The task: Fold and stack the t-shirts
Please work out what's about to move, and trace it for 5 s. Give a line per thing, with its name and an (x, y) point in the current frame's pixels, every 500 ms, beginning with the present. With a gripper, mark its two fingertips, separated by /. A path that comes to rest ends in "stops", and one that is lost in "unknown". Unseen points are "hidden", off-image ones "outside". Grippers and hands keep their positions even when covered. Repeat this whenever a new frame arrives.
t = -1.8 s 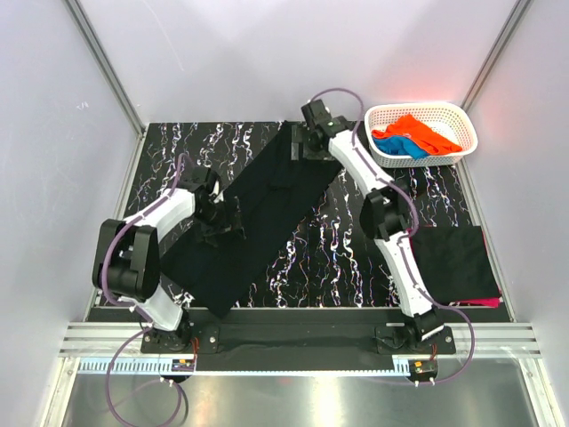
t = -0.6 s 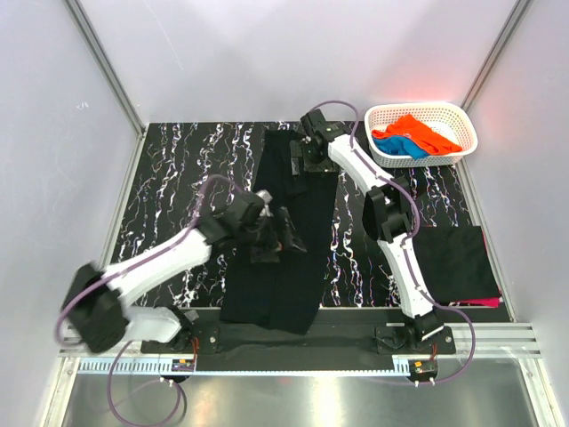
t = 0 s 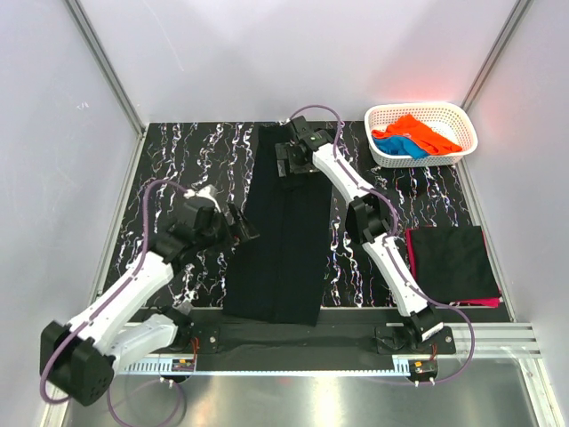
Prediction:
black t-shirt: (284, 228) (283, 225) (285, 224) (288, 223) (292, 222) (292, 222) (292, 222) (292, 222) (292, 223) (292, 223) (292, 201)
left gripper: (236, 246)/(259, 236) (253, 270)/(279, 264) (256, 285)/(280, 279) (249, 298)/(269, 294) (242, 310)/(259, 308) (240, 311)/(257, 307) (240, 311)/(256, 306) (241, 311)/(255, 307) (245, 312)/(251, 309) (250, 300)/(254, 298) (254, 240)/(257, 239)
right gripper: (280, 176)/(296, 173) (282, 161)/(298, 158) (299, 178)/(316, 180) (317, 241)/(333, 247) (333, 297)/(347, 308) (330, 301)/(343, 312) (326, 301)/(341, 312) (325, 303)/(339, 311) (326, 305)/(333, 309) (331, 306)/(334, 307) (327, 244)/(331, 246)

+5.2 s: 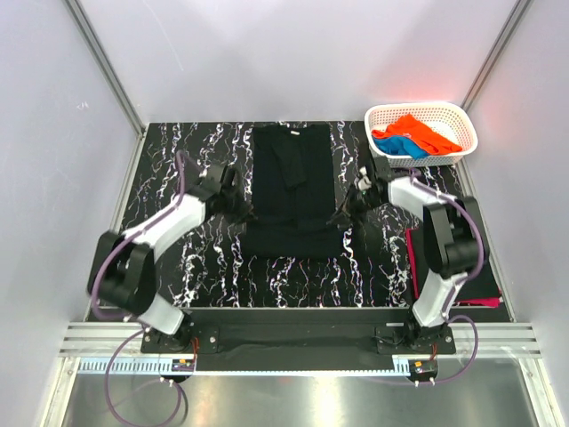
black t-shirt: (293, 193) (293, 187) (293, 185) (293, 185) (293, 185) (293, 185) (294, 182) (295, 180) (295, 180) (294, 182) (292, 198)
left gripper: (255, 220)/(258, 218) (256, 200)/(259, 198) (256, 191)/(259, 190) (249, 186)/(256, 180) (257, 197)/(267, 191) (271, 207)/(279, 203) (267, 186)/(274, 182) (266, 187)/(273, 182) (272, 216)/(278, 212) (267, 239)/(271, 235) (261, 259)/(265, 257)
right gripper: (326, 222)/(330, 224) (326, 201)/(330, 202) (327, 192)/(330, 194) (329, 180)/(336, 184) (330, 178)/(340, 183) (321, 193)/(332, 195) (314, 182)/(325, 183) (316, 175)/(325, 176) (318, 191)/(325, 193) (316, 224)/(320, 226) (323, 253)/(326, 255)

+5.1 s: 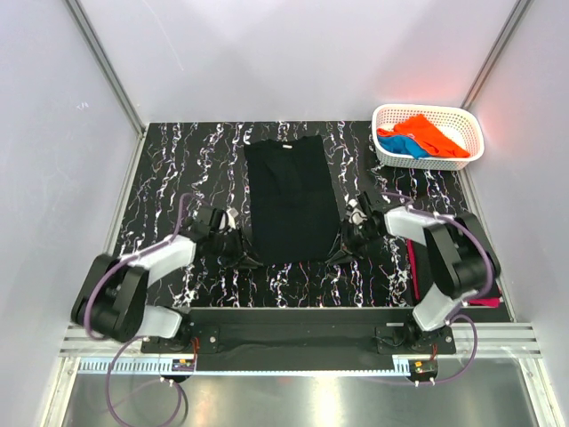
left gripper: (260, 267)/(263, 264) (268, 217)/(272, 214) (265, 207)/(268, 203) (244, 194)/(251, 189) (262, 263)/(272, 255) (261, 273)/(269, 261) (264, 271)/(268, 260) (265, 269)/(267, 258) (265, 267)/(267, 257) (264, 265)/(266, 259) (261, 264)/(264, 261)
right gripper: (325, 262)/(329, 264) (323, 203)/(327, 207) (322, 196)/(326, 199) (336, 189)/(348, 195) (346, 216)/(363, 229) (347, 243)/(358, 259) (343, 247)/(351, 261) (340, 243)/(347, 256) (339, 243)/(344, 255) (339, 244)/(343, 252) (339, 248)/(341, 252)

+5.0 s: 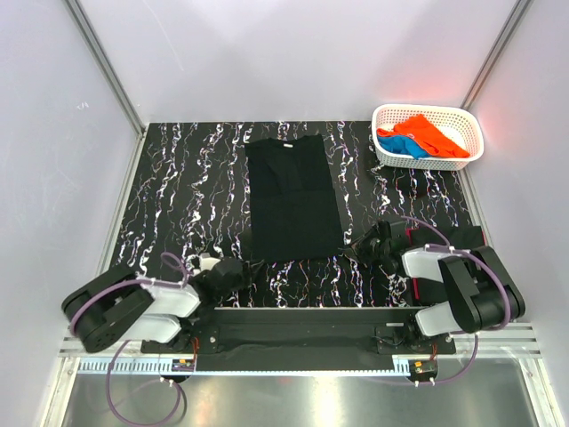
black t-shirt: (293, 201) (295, 215) (298, 227) (300, 234) (296, 221) (294, 209) (296, 205) (296, 205) stops
left gripper: (261, 264)/(264, 261) (258, 273)/(262, 269) (256, 280)/(259, 276) (253, 279)/(256, 276) (255, 229)/(258, 226) (261, 178)/(263, 176) (269, 163)/(271, 161) (274, 163)/(277, 161) (267, 158)/(272, 154) (258, 151)/(267, 145) (269, 161)/(278, 156)
right gripper: (339, 248)/(341, 252) (335, 264)/(338, 267) (333, 280)/(336, 283) (334, 292)/(338, 295) (332, 247)/(335, 250) (333, 203)/(337, 205) (333, 184)/(336, 187) (333, 181)/(337, 183) (338, 170)/(346, 174) (343, 158)/(357, 165) (342, 168)/(356, 173)

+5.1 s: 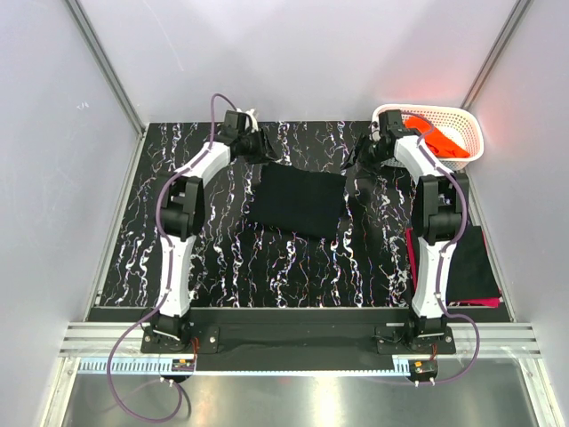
left gripper: (271, 163)/(280, 158) (268, 165)/(276, 161) (271, 165)/(276, 162) (264, 166)/(267, 164) (258, 158)/(262, 155) (245, 150)/(251, 146) (265, 174)/(272, 170) (262, 202)/(269, 199) (257, 210)/(264, 206) (254, 206)/(262, 202) (267, 185)/(274, 181)
right gripper: (341, 169)/(356, 174) (341, 173)/(353, 178) (341, 173)/(347, 176) (341, 170)/(345, 172) (340, 160)/(344, 162) (337, 148)/(347, 152) (335, 146)/(343, 149) (331, 158)/(338, 161) (329, 159)/(336, 162) (328, 158)/(335, 162) (317, 189)/(326, 193)

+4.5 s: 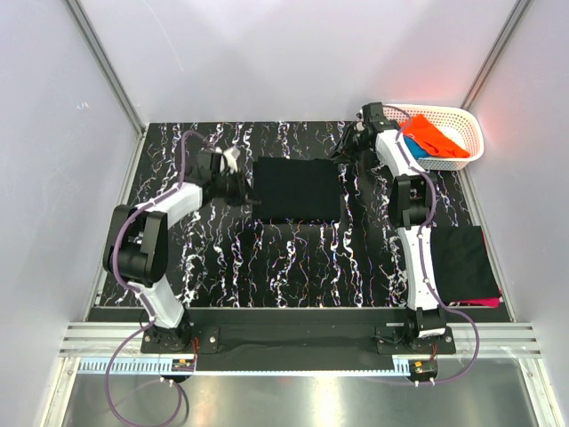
left gripper: (254, 206)/(261, 202) (268, 183)/(275, 180) (265, 174)/(272, 170) (272, 212)/(282, 205) (279, 246)/(288, 235) (287, 252)/(294, 240) (297, 248)/(303, 236) (305, 246)/(312, 233) (323, 226)/(329, 216) (332, 225)/(328, 212) (339, 221)/(327, 211)
right gripper: (328, 158)/(335, 162) (316, 191)/(325, 195) (322, 214)/(330, 216) (330, 219)/(343, 225) (334, 218)/(352, 225) (333, 214)/(348, 221) (337, 208)/(352, 219) (345, 204)/(366, 220) (356, 205)/(378, 221) (360, 198)/(383, 213) (361, 193)/(385, 208)

